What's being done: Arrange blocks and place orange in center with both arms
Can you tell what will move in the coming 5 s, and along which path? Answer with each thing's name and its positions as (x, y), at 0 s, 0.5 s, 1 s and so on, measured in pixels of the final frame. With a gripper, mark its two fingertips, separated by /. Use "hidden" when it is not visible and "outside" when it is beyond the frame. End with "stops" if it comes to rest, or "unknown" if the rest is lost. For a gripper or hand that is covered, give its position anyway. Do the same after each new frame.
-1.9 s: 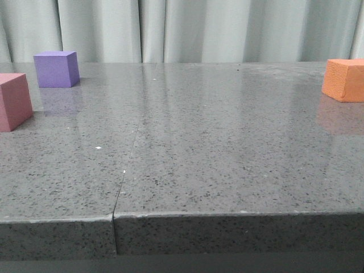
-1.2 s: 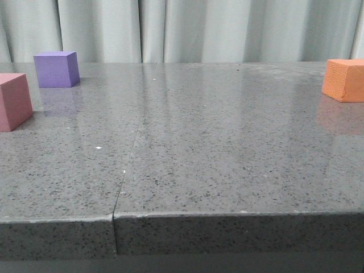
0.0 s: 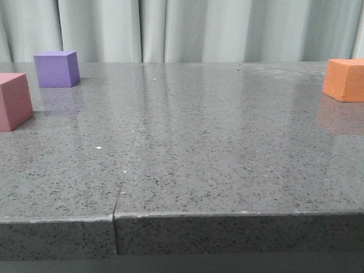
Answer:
orange block: (349, 80) (349, 80) (349, 80) (349, 80) (349, 80) (350, 80) (350, 80) (325, 45) (249, 51) (222, 66) (195, 81)
robot's right gripper: outside outside outside outside (345, 45)/outside (334, 80)/outside (336, 80)/outside (304, 44)/(336, 46) (231, 47)/(262, 52) (181, 69)/(211, 79) (175, 67)/(212, 79)

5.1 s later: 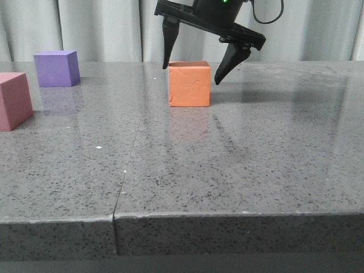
robot's right gripper: (174, 66)/(212, 79) (176, 40)/(218, 56) (212, 7)/(217, 8) (254, 1)/(254, 1) outside outside outside outside stops

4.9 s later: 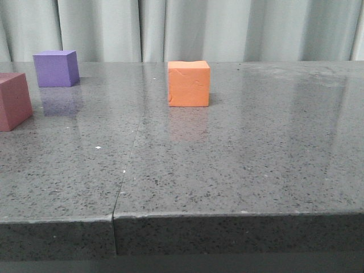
orange block: (189, 84) (189, 84) (189, 84) (189, 84) (189, 84) (189, 84) (188, 83) (172, 59) (101, 28) (31, 38) (32, 55)
robot's left gripper: outside outside outside (173, 1)/(182, 15) (181, 35)/(188, 51) (183, 51)/(189, 68) (185, 53)/(189, 65) (162, 29)/(173, 37) outside/(104, 3) (5, 6)/(35, 12) (2, 37)/(33, 40)

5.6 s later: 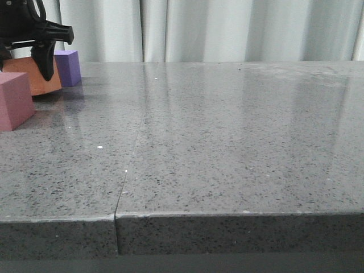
robot's left gripper: (9, 48)/(38, 51) (7, 51)/(44, 53) outside/(35, 15) outside outside outside outside outside outside outside outside

